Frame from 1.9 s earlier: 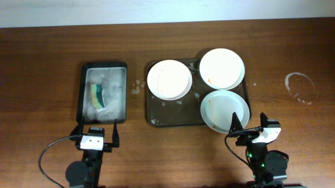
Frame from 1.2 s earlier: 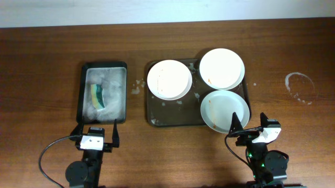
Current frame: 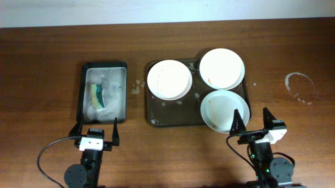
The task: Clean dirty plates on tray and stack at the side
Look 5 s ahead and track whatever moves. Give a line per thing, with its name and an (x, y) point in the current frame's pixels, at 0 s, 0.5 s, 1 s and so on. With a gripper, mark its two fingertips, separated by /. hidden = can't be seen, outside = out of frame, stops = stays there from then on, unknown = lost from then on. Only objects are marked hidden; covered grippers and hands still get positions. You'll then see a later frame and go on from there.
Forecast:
robot's left gripper: (84, 115)/(114, 118) (79, 111)/(111, 115) (69, 97)/(104, 102) (72, 76)/(104, 82) (90, 65)/(117, 72) (86, 73)/(113, 77) (82, 78)/(109, 78) (79, 81)/(107, 79) stops
robot's right gripper: (238, 110)/(264, 108) (239, 109)/(268, 105) (240, 96)/(270, 91) (232, 77)/(260, 74) (210, 63)/(233, 64) (192, 70)/(212, 74) (199, 78)/(220, 81) (200, 78)/(221, 81) (200, 79)/(221, 82) (200, 79)/(221, 82) (196, 69)/(216, 73)

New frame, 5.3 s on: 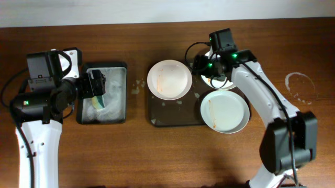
robot's left gripper: (76, 83)/(103, 78) (75, 83)/(103, 78) (75, 83)/(103, 78) (79, 86)/(106, 81) (90, 88)/(106, 84) (89, 95)/(100, 92) (83, 102)/(95, 100) (95, 94)/(106, 93) (101, 94)/(111, 95) (96, 99)/(107, 100) (89, 95)/(102, 96)
robot's right gripper: (192, 69)/(208, 73) (187, 73)/(196, 76) (187, 78)/(195, 81) (193, 84)/(193, 84) stops

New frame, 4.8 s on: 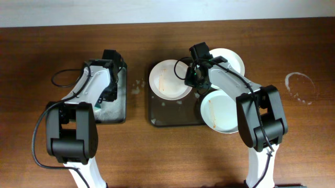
robot's left gripper: (93, 99)/(104, 100) (88, 93)/(102, 94) (89, 97)/(101, 95) (99, 97)/(99, 97) (108, 90)/(108, 90) (100, 95)/(101, 95) (81, 101)/(99, 97) (88, 83)/(105, 81) (108, 93)/(113, 93) (94, 98)/(100, 97) (93, 97)/(110, 95)

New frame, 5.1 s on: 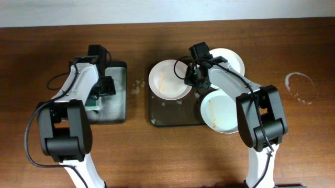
green and yellow sponge: (93, 101) (93, 101) (94, 101) (99, 98) (105, 93) (110, 88) (112, 87) (118, 85) (126, 83) (152, 80) (166, 84)
pale pink plate: (171, 80) (171, 80) (171, 80) (171, 80) (170, 80) (170, 80) (169, 81) (168, 83) (168, 86) (172, 88) (175, 88)
robot's left gripper: (92, 97)/(109, 95) (87, 98)/(104, 96) (88, 98)/(101, 97) (94, 98)/(96, 98) (97, 98)/(97, 98) (110, 86)/(110, 86) (112, 87)/(112, 87) (117, 86)/(117, 86) (124, 80)/(124, 80) (158, 68)/(158, 68) (169, 81)/(169, 81)
robot's right gripper: (191, 82)/(192, 82) (191, 82)/(192, 82) (191, 82)/(192, 82) (191, 82)/(192, 82) (191, 82)/(192, 82) (191, 82)/(191, 82) (189, 85)/(189, 85) (188, 87)/(188, 87) (188, 91)/(188, 91) (192, 94)/(193, 94) (196, 92)/(196, 92)

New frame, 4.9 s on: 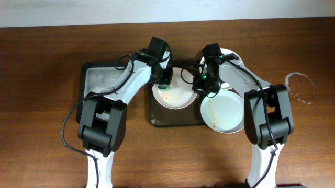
green and yellow sponge: (165, 83) (171, 90) (169, 82) (169, 89) (172, 88) (173, 77) (167, 84) (170, 86) (171, 79) (174, 82) (167, 86)
robot's left gripper: (167, 80)/(167, 80) (173, 88)/(173, 88) (167, 78)/(167, 78) (166, 90)/(166, 90) (173, 86)/(173, 86) (172, 72)/(172, 72) (166, 83)/(166, 83) (174, 89)/(174, 89) (162, 80)/(162, 80) (178, 87)/(178, 87) (164, 78)/(164, 78)

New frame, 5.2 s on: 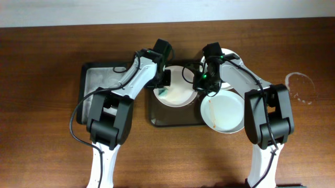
green and yellow sponge: (163, 88) (171, 81) (166, 85) (164, 86) (163, 85) (163, 91) (156, 78) (155, 74) stops
pale pink plate: (176, 86) (176, 85) (176, 86) (175, 86) (174, 87) (174, 88) (178, 86) (194, 72) (213, 55) (229, 40) (232, 32)
robot's left gripper: (162, 88)/(162, 88) (171, 78)/(171, 78) (161, 82)/(161, 82) (176, 81)/(176, 81) (160, 79)/(160, 79) (166, 98)/(166, 98) (154, 73)/(154, 73) stops
robot's right gripper: (196, 90)/(196, 91) (196, 91)/(196, 91) (196, 90)/(196, 90) (196, 90)/(196, 90) (195, 90)/(195, 90) (195, 91)/(195, 91) (197, 91)/(197, 91) (240, 75)/(240, 75) (240, 60)/(241, 60) (247, 50)/(247, 50) (247, 43)/(247, 43)

